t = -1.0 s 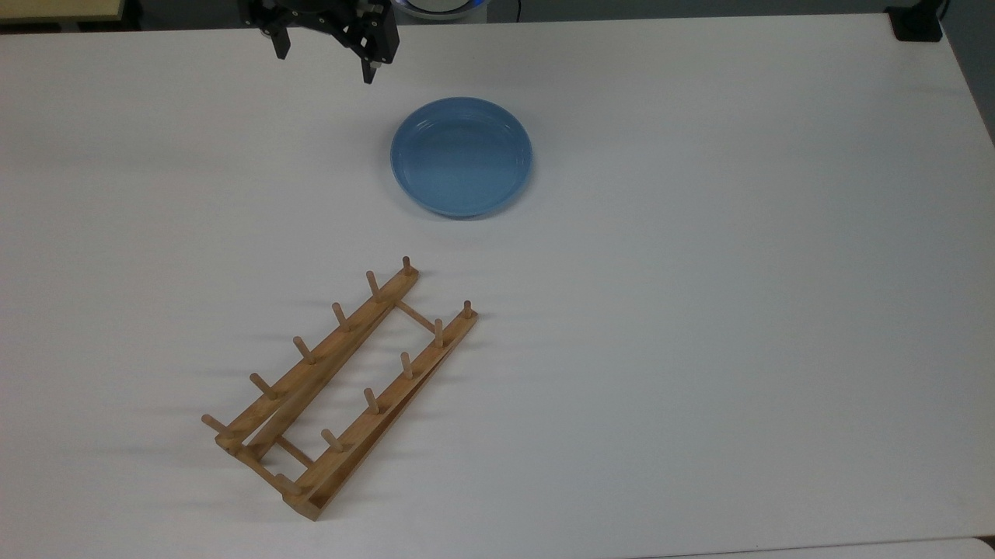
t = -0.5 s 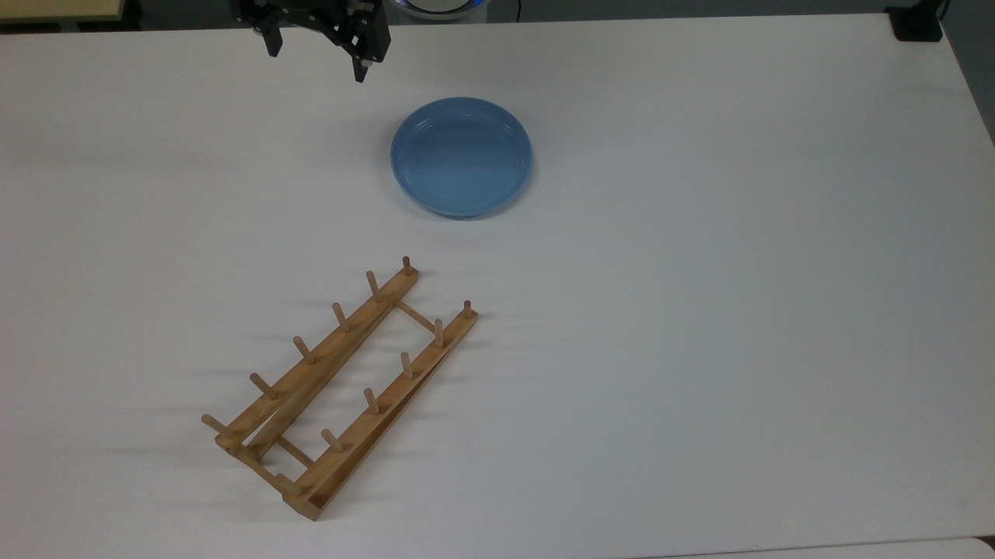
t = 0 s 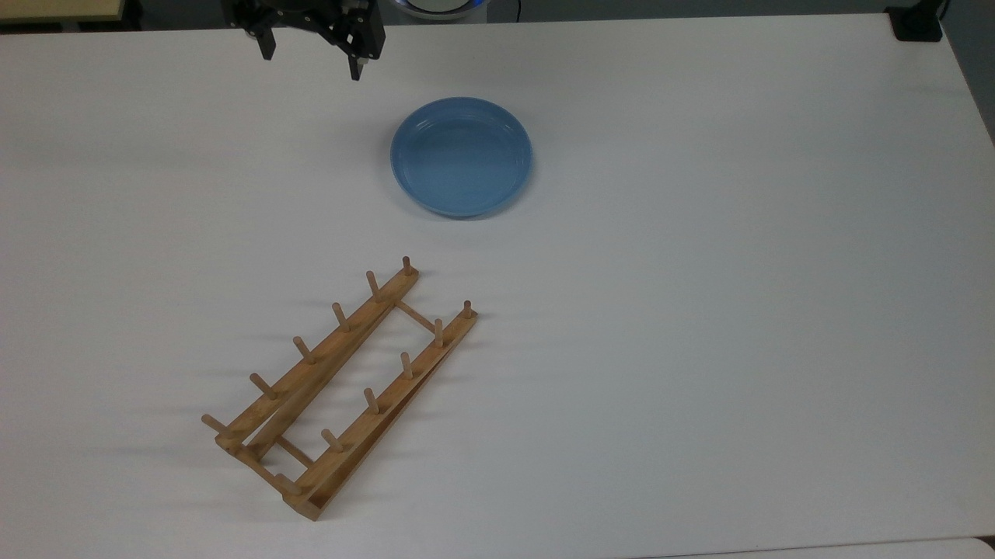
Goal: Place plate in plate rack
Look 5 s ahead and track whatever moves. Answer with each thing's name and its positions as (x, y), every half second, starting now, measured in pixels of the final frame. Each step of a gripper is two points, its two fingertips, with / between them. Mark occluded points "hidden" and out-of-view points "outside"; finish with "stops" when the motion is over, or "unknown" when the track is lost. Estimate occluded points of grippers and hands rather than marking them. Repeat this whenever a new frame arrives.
blue plate: (462, 157) (462, 157) (462, 157) (466, 155) (484, 171) (485, 190) (466, 239) (394, 289) (268, 326) (202, 357) (214, 396)
black two-finger gripper: (267, 59)/(355, 79) (305, 116)/(388, 118) (358, 158)/(432, 163) (385, 169)/(437, 179) (412, 178)/(423, 181) (408, 199)/(417, 199) (367, 228)/(379, 227) (274, 254)/(292, 251) (147, 277)/(167, 274) (87, 299)/(108, 297) (106, 338)/(126, 338)

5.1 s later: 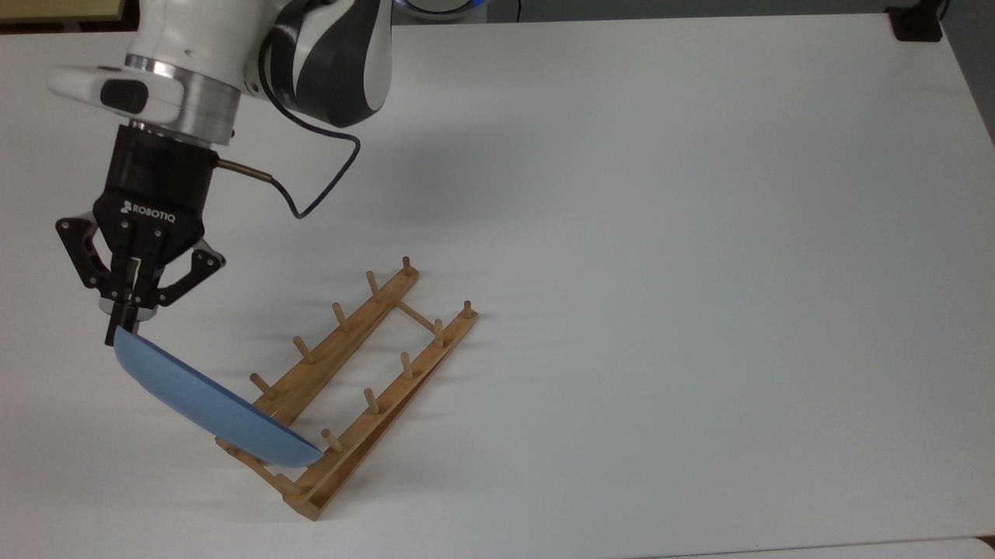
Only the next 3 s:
blue plate: (216, 401) (246, 414) (264, 427) stops
black two-finger gripper: (109, 343)/(129, 343) (142, 362)/(161, 360) (166, 376)/(182, 376) (153, 371)/(198, 380) (117, 332)/(221, 355) (176, 255)/(272, 276) (300, 158)/(386, 174)

